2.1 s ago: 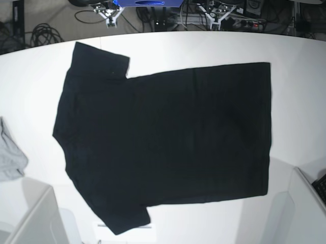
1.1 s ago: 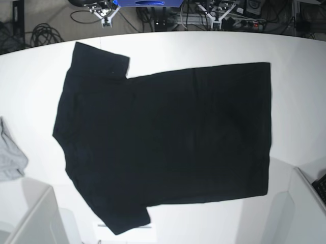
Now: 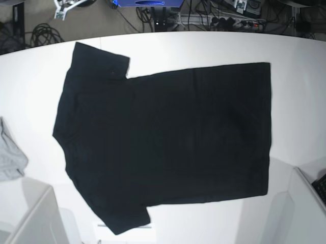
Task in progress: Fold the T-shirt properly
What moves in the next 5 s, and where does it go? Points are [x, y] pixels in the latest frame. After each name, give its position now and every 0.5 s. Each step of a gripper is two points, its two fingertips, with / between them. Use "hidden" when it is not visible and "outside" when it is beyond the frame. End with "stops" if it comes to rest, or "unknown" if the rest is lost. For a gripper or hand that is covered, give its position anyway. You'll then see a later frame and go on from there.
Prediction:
black T-shirt: [159, 137] [159, 137] [159, 137] [159, 137] [159, 137] [159, 137] [159, 137] [160, 135] [164, 129] [166, 123] [167, 129]
robot's left gripper: [235, 1]/[235, 1] [250, 24]/[249, 24] [266, 42]/[266, 42] [290, 54]/[271, 58] [286, 58]/[269, 64] [281, 65]/[264, 72] [268, 72]/[252, 79] [257, 76]/[257, 76] [264, 68]/[264, 68] [262, 67]/[261, 67] [263, 82]/[262, 82]
robot's right gripper: [69, 4]/[69, 4] [36, 34]/[36, 34] [61, 76]/[61, 76] [69, 81]/[60, 72] [77, 76]/[67, 69] [79, 71]/[78, 71] [81, 72]/[80, 72] [81, 71]/[80, 71] [80, 61]/[80, 61] [80, 68]/[79, 67] [79, 100]/[79, 100]

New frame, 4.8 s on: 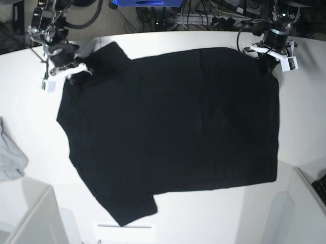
black T-shirt: [166, 125] [169, 134] [169, 143] [170, 146] [170, 148] stops
robot's left gripper: [262, 75]/[262, 75] [269, 92]/[269, 92] [272, 101]/[271, 101] [274, 109]/[273, 110] [278, 112]/[278, 113] [277, 112]/[277, 113] [278, 114]/[277, 114] [281, 114]/[276, 118] [295, 110]/[283, 121] [296, 86]/[283, 96] [290, 88]/[279, 99]
robot's right gripper: [77, 87]/[77, 87] [82, 118]/[82, 118] [91, 142]/[91, 142] [86, 152]/[85, 151] [88, 153]/[88, 153] [93, 157]/[92, 157] [93, 155]/[92, 155] [96, 156]/[88, 152] [66, 156]/[58, 149] [61, 118]/[55, 109] [63, 117]/[57, 108]

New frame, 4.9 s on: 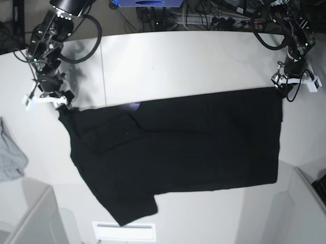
black T-shirt: [171, 149] [171, 149] [171, 149] [171, 147] [171, 134] [170, 118] [168, 106] [168, 99] stops
robot's left gripper: [291, 87]/[280, 98] [279, 93]/[268, 104] [279, 96]/[271, 104] [275, 98]/[274, 98] [279, 89]/[278, 90] [280, 72]/[279, 73] [279, 62]/[278, 63] [279, 56]/[278, 56] [284, 58]/[278, 61] [317, 55]/[301, 67] [305, 78]/[299, 82]
robot's right gripper: [62, 116]/[56, 107] [70, 122]/[65, 113] [65, 125]/[60, 115] [65, 121]/[64, 121] [56, 108]/[56, 107] [55, 89]/[54, 88] [54, 69]/[53, 69] [56, 58]/[55, 57] [58, 59]/[53, 53] [41, 73]/[36, 66] [63, 129]/[56, 124]

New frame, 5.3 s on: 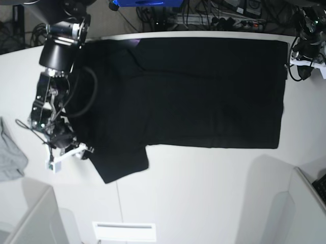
black T-shirt: [168, 98] [168, 98] [168, 98] [168, 98] [168, 98] [168, 98] [168, 98] [168, 98] [168, 97] [167, 95] [166, 89]
robot's left gripper: [302, 80]/[302, 80] [302, 79]/[302, 79] [302, 79]/[302, 79] [315, 94]/[296, 105] [305, 128]/[286, 137] [286, 143]/[268, 152] [284, 146]/[265, 153] [276, 147]/[275, 148] [269, 149]/[268, 150] [277, 144]/[277, 145] [280, 133]/[279, 133]
robot's right gripper: [84, 160]/[72, 154] [89, 166]/[75, 160] [98, 163]/[88, 160] [93, 161]/[93, 161] [93, 161]/[93, 161] [93, 161]/[93, 161] [93, 161]/[93, 161] [93, 161]/[92, 161] [87, 160]/[87, 160] [80, 161]/[79, 161] [71, 149]/[71, 149]

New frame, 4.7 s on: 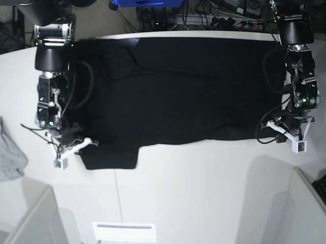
black T-shirt: [167, 94] [165, 86] [166, 79] [167, 74] [168, 72] [169, 71] [169, 71] [169, 71] [168, 86] [167, 105] [167, 111]
robot's left gripper: [278, 142]/[277, 142] [276, 128]/[275, 128] [288, 122]/[288, 122] [287, 111]/[286, 112] [287, 103]/[286, 103] [285, 94]/[284, 95] [288, 91]/[281, 92] [287, 93]/[287, 93] [271, 89]/[271, 89] [267, 112]/[267, 112] [275, 118]/[275, 118]
robot's right gripper: [81, 157]/[80, 157] [67, 142]/[67, 142] [59, 129]/[59, 129] [56, 107]/[56, 107] [60, 89]/[60, 89] [64, 79]/[63, 79] [65, 74]/[57, 69] [70, 85]/[70, 85] [81, 84]/[81, 84] [84, 124]/[84, 124] [80, 135]/[80, 135]

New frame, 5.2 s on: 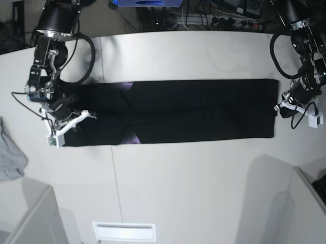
black T-shirt: [167, 111] [167, 111] [167, 111] [175, 111] [182, 111] [186, 110] [177, 111] [171, 111] [165, 112] [161, 112] [161, 112]
robot's left gripper: [282, 117]/[282, 117] [294, 106]/[277, 118] [286, 107]/[267, 110] [277, 112]/[266, 114] [280, 109]/[279, 110] [293, 115]/[292, 115] [247, 117]/[245, 117] [213, 121]/[211, 120] [197, 123]/[195, 123] [192, 119]/[190, 118] [194, 121]/[192, 121]
robot's right gripper: [81, 133]/[81, 133] [80, 133]/[80, 133] [81, 132]/[81, 132] [82, 128]/[82, 128] [82, 125]/[82, 125] [96, 115]/[96, 115] [96, 115]/[96, 115] [97, 110]/[97, 110] [96, 112]/[96, 112] stops

